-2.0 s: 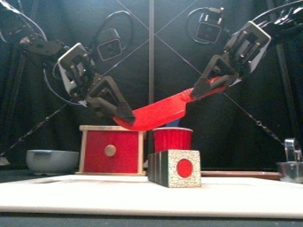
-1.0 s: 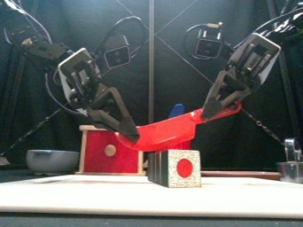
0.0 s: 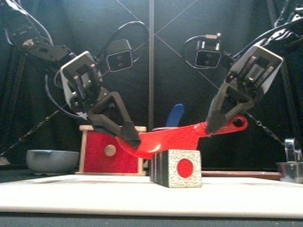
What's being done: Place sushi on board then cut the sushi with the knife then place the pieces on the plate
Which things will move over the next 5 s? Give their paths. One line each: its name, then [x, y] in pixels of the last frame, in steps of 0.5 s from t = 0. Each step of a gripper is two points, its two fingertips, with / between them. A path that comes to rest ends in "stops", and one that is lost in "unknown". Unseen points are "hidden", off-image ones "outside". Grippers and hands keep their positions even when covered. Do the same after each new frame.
red plastic knife: [180, 138] [181, 150] [182, 161] [183, 164] [184, 163] [184, 153] [184, 127] [185, 131] [187, 136] stops
left gripper: [138, 146]/[135, 145] [140, 157]/[137, 156] [139, 164]/[136, 162] [139, 165]/[136, 164] [139, 165]/[136, 164] [139, 155]/[136, 154] [139, 129]/[136, 129] [139, 134]/[136, 133] [139, 139]/[136, 137] stops
right gripper: [210, 133]/[207, 134] [210, 145]/[208, 146] [211, 161]/[209, 162] [212, 165]/[210, 166] [213, 165]/[211, 166] [213, 153]/[211, 155] [211, 127]/[210, 129] [216, 130]/[214, 132] [218, 135]/[216, 137] stops

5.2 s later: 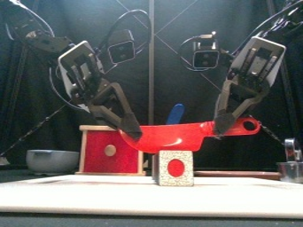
red plastic knife: [187, 136] [187, 134] [188, 133] [188, 134] [188, 138] [188, 143] [189, 149] [190, 164] [191, 164] [190, 129] [189, 122]
left gripper: [139, 139]/[136, 137] [140, 138]/[137, 137] [140, 138]/[137, 136] [140, 137]/[137, 136] [140, 141]/[137, 140] [139, 146]/[137, 144] [139, 152]/[136, 151] [136, 166]/[134, 164] [134, 165]/[131, 164] [138, 132]/[135, 131] [135, 125]/[132, 125]
right gripper: [219, 135]/[217, 137] [219, 132]/[217, 134] [219, 132]/[217, 134] [219, 132]/[217, 134] [219, 136]/[217, 139] [220, 142]/[218, 144] [221, 149]/[218, 151] [223, 165]/[221, 166] [226, 164]/[224, 166] [224, 129]/[222, 132] [227, 120]/[224, 123]

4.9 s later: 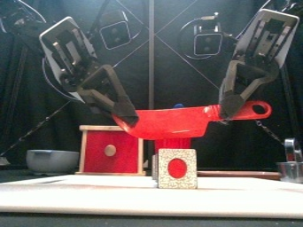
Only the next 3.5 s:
red plastic knife: [189, 121] [192, 128] [193, 133] [192, 149] [193, 161] [195, 150] [196, 114] [206, 99]
left gripper: [135, 124]/[132, 123] [135, 132]/[132, 131] [134, 138]/[131, 136] [132, 152]/[129, 150] [126, 163]/[123, 160] [123, 151]/[121, 149] [130, 112]/[129, 115] [127, 93]/[132, 105]
right gripper: [226, 119]/[223, 122] [231, 126]/[228, 129] [232, 133]/[229, 136] [234, 148]/[231, 151] [237, 161]/[233, 164] [238, 151]/[235, 154] [235, 114]/[232, 118] [240, 98]/[237, 102]

